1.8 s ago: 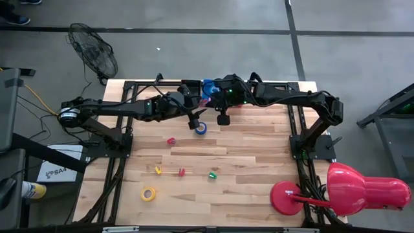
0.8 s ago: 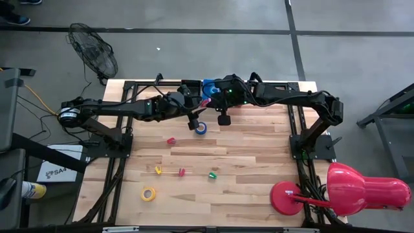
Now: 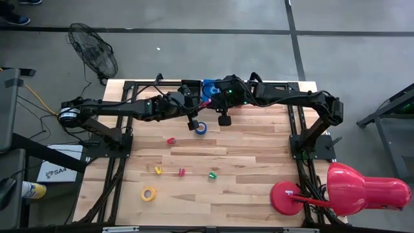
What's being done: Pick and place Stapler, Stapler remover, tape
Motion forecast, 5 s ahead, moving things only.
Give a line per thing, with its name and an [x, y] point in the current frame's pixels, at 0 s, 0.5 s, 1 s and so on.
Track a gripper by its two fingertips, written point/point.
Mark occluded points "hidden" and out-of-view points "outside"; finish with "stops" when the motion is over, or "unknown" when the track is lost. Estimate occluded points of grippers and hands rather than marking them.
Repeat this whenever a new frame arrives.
small pink stapler: [205, 103] [202, 101] [200, 98] [197, 96] [192, 95] [189, 98] [190, 97] hidden hidden [186, 101] [186, 101]
robot's left gripper: [205, 103]/[205, 106] [205, 102]/[206, 105] [205, 103]/[205, 106] [195, 94]/[196, 97] [191, 94]/[192, 96] [189, 97]/[189, 100] [191, 96]/[192, 100] [192, 95]/[193, 103] [198, 114]/[194, 121] [202, 125]/[196, 131] [202, 128]/[196, 134]
robot's right gripper: [207, 107]/[207, 106] [210, 111]/[209, 102] [212, 110]/[211, 101] [216, 105]/[217, 96] [218, 101]/[221, 92] [219, 98]/[223, 90] [219, 98]/[223, 90] [219, 98]/[223, 90] [223, 101]/[227, 94] stops

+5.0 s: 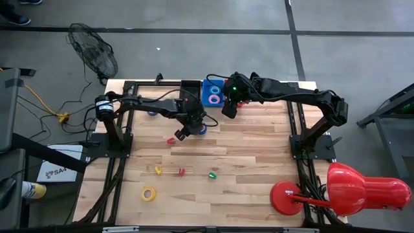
blue tape roll: [201, 128] [201, 128] [201, 127] [210, 104] [208, 89] [209, 87] [213, 86] stops
robot's left gripper: [202, 128]/[196, 134] [200, 130]/[196, 134] [200, 129]/[199, 130] [210, 106]/[210, 108] [211, 88]/[211, 90] [210, 86]/[210, 87] [214, 85]/[214, 86] [216, 85]/[216, 86] [217, 88]/[217, 90] stops
robot's right gripper: [223, 101]/[227, 94] [223, 101]/[227, 94] [223, 101]/[227, 94] [225, 98]/[229, 91] [227, 93]/[233, 86] [229, 90]/[235, 84] [231, 91]/[237, 85] [234, 90]/[240, 84] stops

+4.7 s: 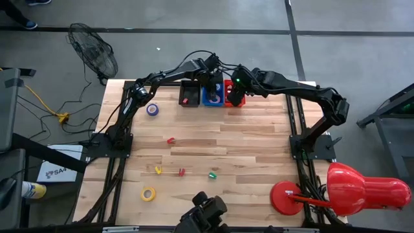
robot's left gripper: [216, 87]/[216, 91] [215, 86]/[215, 90] [196, 87]/[195, 92] [181, 84]/[181, 89] [162, 101]/[163, 106] [156, 112]/[158, 117] [151, 108]/[155, 114] [152, 110]/[156, 116] [154, 113]/[156, 116] [158, 116]/[158, 117] [173, 104]/[173, 104]

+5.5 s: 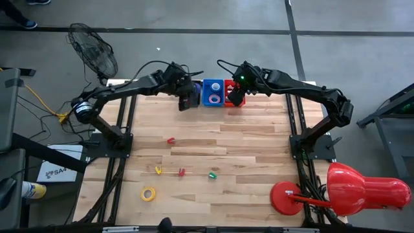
purple tape roll: [195, 90] [204, 92] [212, 94] [215, 96] stops
robot's left gripper: [195, 93]/[195, 94] [205, 92]/[206, 93] [213, 95]/[213, 96] [215, 98]/[215, 99] [215, 99]/[215, 100] [215, 99]/[215, 101] [215, 98]/[215, 102] [209, 88]/[209, 94] [189, 92]/[188, 97] [176, 95]/[175, 101] [166, 124]/[167, 130]
robot's right gripper: [234, 89]/[239, 83] [234, 89]/[239, 83] [234, 89]/[239, 83] [234, 89]/[240, 83] [234, 89]/[240, 83] [234, 89]/[240, 83] [235, 90]/[240, 84] [236, 91]/[241, 85] [236, 96]/[241, 89] [233, 104]/[236, 96] [227, 118]/[229, 109]

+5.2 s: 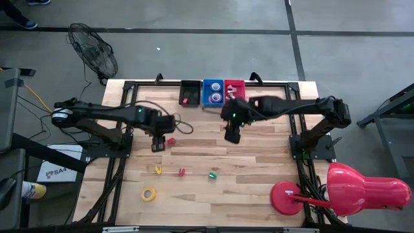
small green stapler: [212, 175] [212, 175] [212, 175] [212, 175] [212, 175] [212, 175] [212, 175] [213, 174] [213, 174] [213, 171] [212, 156]
robot's left gripper: [163, 131]/[164, 138] [165, 135]/[165, 142] [166, 135]/[166, 142] [166, 135]/[166, 142] [166, 135]/[166, 142] [166, 134]/[166, 141] [166, 134]/[166, 141] [166, 134]/[166, 141] [166, 134]/[166, 141] [169, 134]/[169, 141] [184, 134]/[183, 141]
robot's right gripper: [224, 127]/[226, 119] [223, 159]/[225, 150] [226, 181]/[227, 172] [223, 182]/[225, 173] [217, 181]/[220, 174] [215, 181]/[218, 173] [215, 178]/[217, 172] [216, 175]/[217, 173] [216, 176]/[216, 174] [215, 173]/[216, 171] [213, 159]/[213, 158]

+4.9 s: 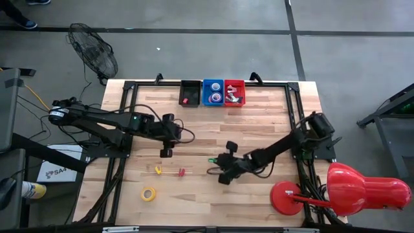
small green stapler: [212, 161] [210, 137] [209, 129] [208, 123] [206, 123] [205, 123] [205, 122] [204, 122] [200, 118] [194, 107] [191, 102]
robot's left gripper: [181, 135]/[180, 142] [196, 130]/[195, 138] [201, 121]/[201, 129] [203, 116]/[203, 125] [205, 117]/[205, 125] [205, 116]/[205, 125] [205, 118]/[205, 125] [205, 120]/[205, 123] [202, 117]/[203, 120] [192, 101]/[193, 104] [189, 98]/[190, 100]
robot's right gripper: [214, 162]/[214, 161] [211, 141]/[212, 139] [212, 128]/[213, 126] [210, 124]/[211, 122] [209, 124]/[209, 122] [206, 125]/[207, 123] [206, 125]/[207, 123] [206, 124]/[207, 122] [207, 123]/[209, 116] [215, 122]/[218, 114] [220, 123]/[223, 116]

